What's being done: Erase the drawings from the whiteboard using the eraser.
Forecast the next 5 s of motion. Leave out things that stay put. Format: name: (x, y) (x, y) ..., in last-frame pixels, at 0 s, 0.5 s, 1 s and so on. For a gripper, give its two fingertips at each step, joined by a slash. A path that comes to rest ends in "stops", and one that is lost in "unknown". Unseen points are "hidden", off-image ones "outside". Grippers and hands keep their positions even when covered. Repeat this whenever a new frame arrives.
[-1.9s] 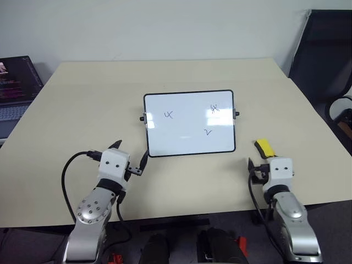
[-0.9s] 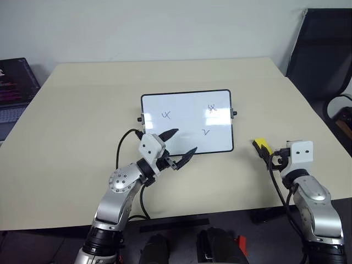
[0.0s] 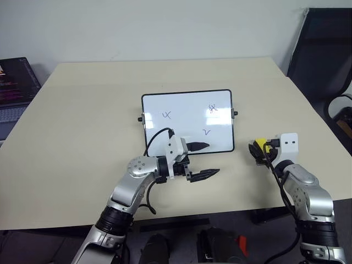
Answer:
yellow and black eraser: (263, 148) (263, 148) (263, 147) (267, 141) (242, 128) (215, 108) (212, 109) (214, 112) (215, 111) (214, 107) (216, 113)
left gripper: (210, 145)/(219, 169) (210, 144)/(220, 168) (210, 143)/(221, 166) (203, 133)/(216, 155) (186, 122)/(204, 139) (182, 119)/(200, 135) (183, 117)/(201, 133) (184, 116)/(202, 133) stops
right gripper: (249, 144)/(272, 141) (249, 144)/(272, 140) (253, 143)/(268, 141) (257, 137)/(271, 135) (233, 125)/(248, 123) (205, 104)/(220, 102) (203, 108)/(217, 105) (205, 112)/(219, 108) (207, 111)/(220, 107) (206, 107)/(219, 103) (208, 113)/(221, 109)

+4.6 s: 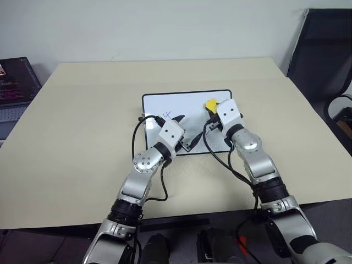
yellow and black eraser: (214, 108) (217, 115) (217, 104) (219, 110) (219, 113) (216, 107) (215, 115) (218, 117) (218, 108) (220, 121) (218, 123)
left gripper: (185, 116)/(203, 131) (184, 115)/(202, 131) (185, 114)/(203, 130) (184, 114)/(202, 131) (184, 115)/(202, 131) (183, 114)/(202, 130) (182, 116)/(200, 132) (181, 118)/(199, 134) (181, 116)/(200, 132) (179, 122)/(198, 138) (175, 136)/(193, 152)
right gripper: (206, 108)/(219, 103) (209, 115)/(222, 111) (209, 104)/(222, 100) (211, 111)/(223, 106) (211, 113)/(224, 108) (207, 107)/(221, 102) (207, 115)/(219, 110) (210, 117)/(223, 112) (210, 109)/(223, 104) (211, 120)/(224, 116) (209, 122)/(222, 116)

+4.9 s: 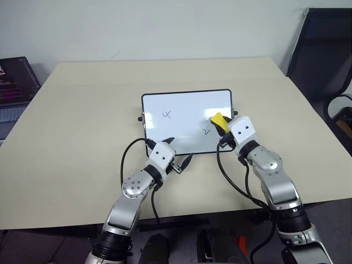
yellow and black eraser: (221, 123) (209, 122) (207, 124) (216, 133) (213, 126) (212, 130) (222, 133) (233, 135) (233, 133) (205, 116) (182, 108)
left gripper: (174, 137)/(193, 153) (175, 133)/(193, 148) (172, 132)/(191, 148) (171, 132)/(190, 147) (171, 130)/(190, 146) (170, 130)/(189, 146) (170, 131)/(188, 146) (169, 131)/(188, 146) (153, 131)/(174, 142) (146, 127)/(169, 138) (144, 125)/(167, 135)
right gripper: (212, 122)/(225, 117) (200, 122)/(213, 116) (199, 123)/(212, 118) (207, 133)/(219, 127) (205, 126)/(217, 120) (203, 131)/(216, 125) (214, 133)/(226, 127) (224, 136)/(237, 130) (225, 133)/(237, 127) (196, 115)/(209, 109) (173, 108)/(186, 102)

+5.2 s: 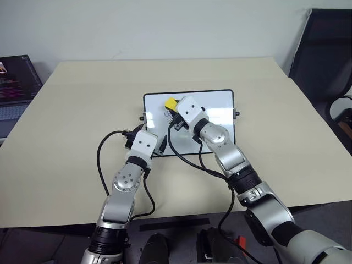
yellow and black eraser: (174, 106) (166, 113) (161, 111) (188, 127) (179, 125) (168, 119) (193, 123) (219, 126) (245, 128) (252, 135) (259, 141)
left gripper: (143, 124)/(166, 135) (143, 124)/(166, 135) (142, 125)/(165, 136) (144, 123)/(167, 134) (144, 125)/(166, 135) (144, 126)/(166, 136) (152, 124)/(174, 136) (161, 123)/(183, 135) (178, 125)/(197, 140) (193, 133)/(208, 152) (207, 142)/(219, 163)
right gripper: (166, 107)/(178, 101) (159, 114)/(171, 108) (155, 113)/(166, 106) (181, 129)/(193, 123) (172, 127)/(184, 120) (161, 122)/(173, 115) (186, 124)/(198, 117) (210, 126)/(223, 120) (236, 128)/(249, 123) (243, 134)/(257, 130) (251, 140)/(265, 136)

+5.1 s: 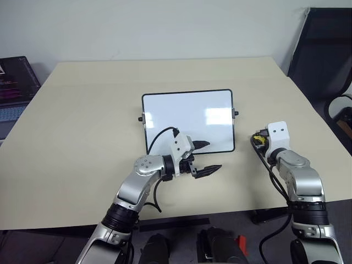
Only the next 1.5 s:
left gripper: (210, 144)/(222, 166) (208, 144)/(220, 166) (171, 136)/(190, 150) (131, 145)/(156, 156)
right gripper: (252, 141)/(266, 137) (249, 142)/(270, 137) (253, 140)/(279, 137) (250, 157)/(276, 157)

